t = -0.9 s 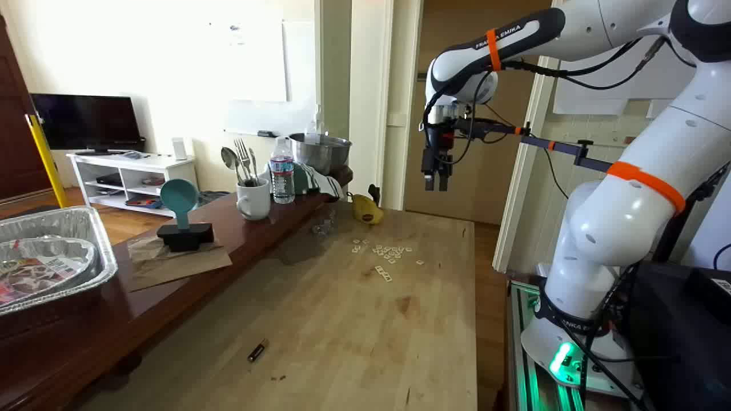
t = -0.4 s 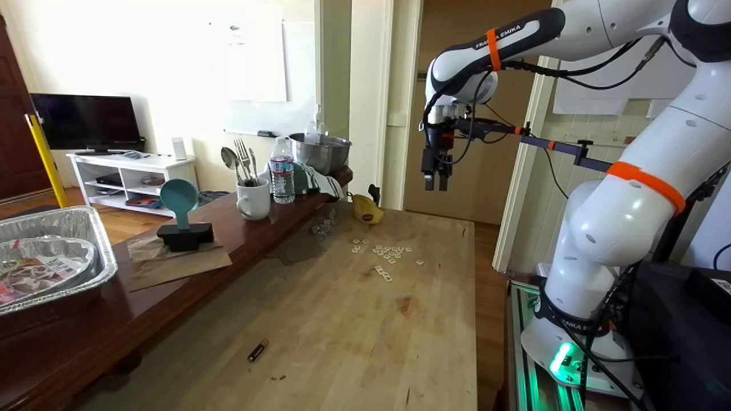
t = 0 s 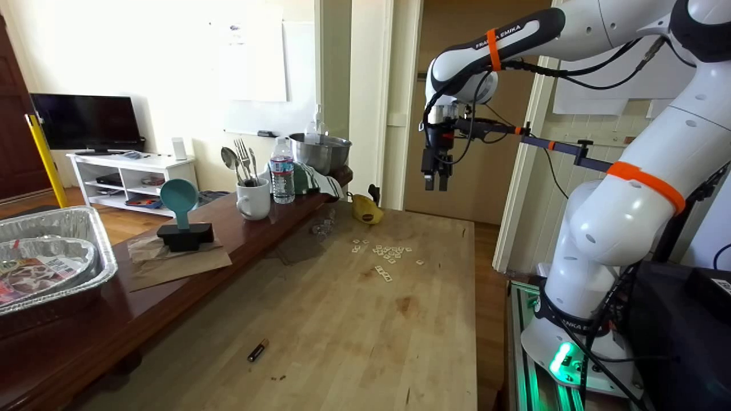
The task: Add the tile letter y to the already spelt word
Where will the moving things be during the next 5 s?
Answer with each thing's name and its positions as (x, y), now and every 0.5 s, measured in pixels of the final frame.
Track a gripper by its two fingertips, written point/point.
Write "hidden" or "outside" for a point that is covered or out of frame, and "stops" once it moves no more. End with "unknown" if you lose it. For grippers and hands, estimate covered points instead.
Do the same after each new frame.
gripper: (443, 191)/(431, 191) (443, 191)/(431, 191) (425, 200)/(414, 204) (411, 227)/(402, 237) (410, 230)/(401, 241) (398, 244)/(392, 250) (388, 254)/(387, 254) (386, 255)/(386, 255) (384, 256)/(384, 256) (380, 257)/(380, 257) (378, 258)/(378, 258)

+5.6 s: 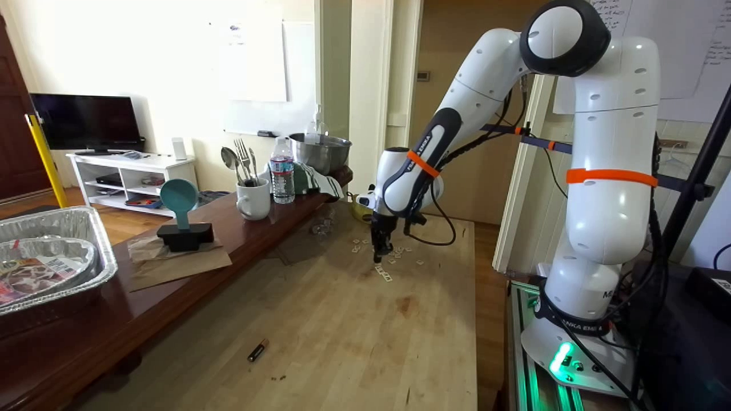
gripper: (377, 261)/(377, 261) (377, 263)/(377, 263) (378, 264)/(378, 264) (378, 264)/(378, 264) (378, 265)/(378, 265) (378, 267)/(378, 267) (379, 263)/(379, 263) (381, 260)/(387, 270) (384, 256)/(394, 274) stops

